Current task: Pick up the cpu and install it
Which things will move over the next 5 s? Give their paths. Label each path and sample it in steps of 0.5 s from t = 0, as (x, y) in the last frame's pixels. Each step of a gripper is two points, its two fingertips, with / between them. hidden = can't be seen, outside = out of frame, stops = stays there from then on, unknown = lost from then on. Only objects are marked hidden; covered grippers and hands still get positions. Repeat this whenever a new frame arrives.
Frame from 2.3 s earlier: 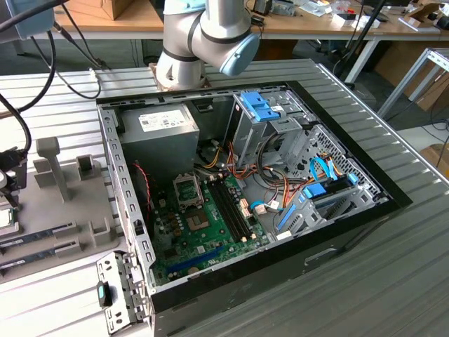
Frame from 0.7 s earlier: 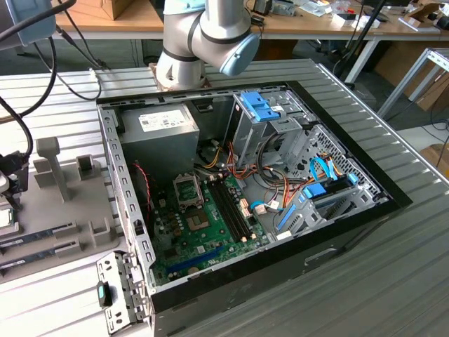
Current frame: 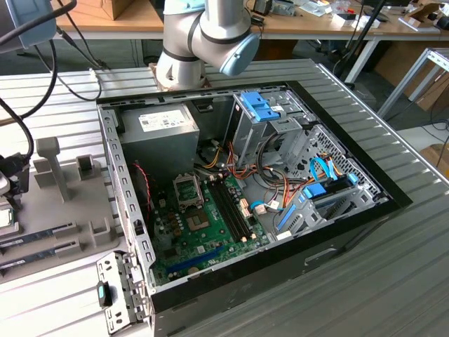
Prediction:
gripper: (17, 206)/outside (17, 207)/outside (18, 207)/outside (16, 208)/outside (16, 207)/outside (15, 208)/outside (13, 210)/outside (16, 213)/outside stops

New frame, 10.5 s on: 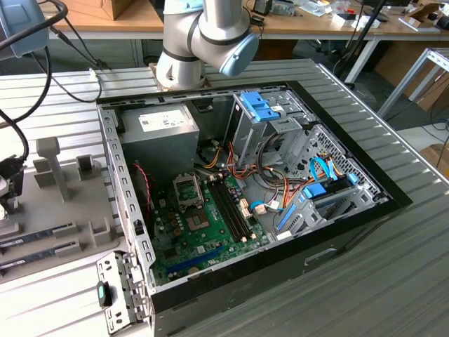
gripper: (10, 211)/outside (9, 210)/outside (9, 209)/outside (8, 208)/outside (7, 207)/outside (7, 206)/outside (6, 205)/outside (5, 204)/outside (4, 203)/outside (2, 199)/outside outside

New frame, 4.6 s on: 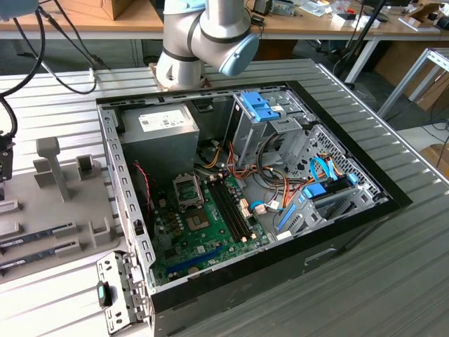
gripper: (0, 197)/outside outside outside outside outside outside outside outside outside outside outside

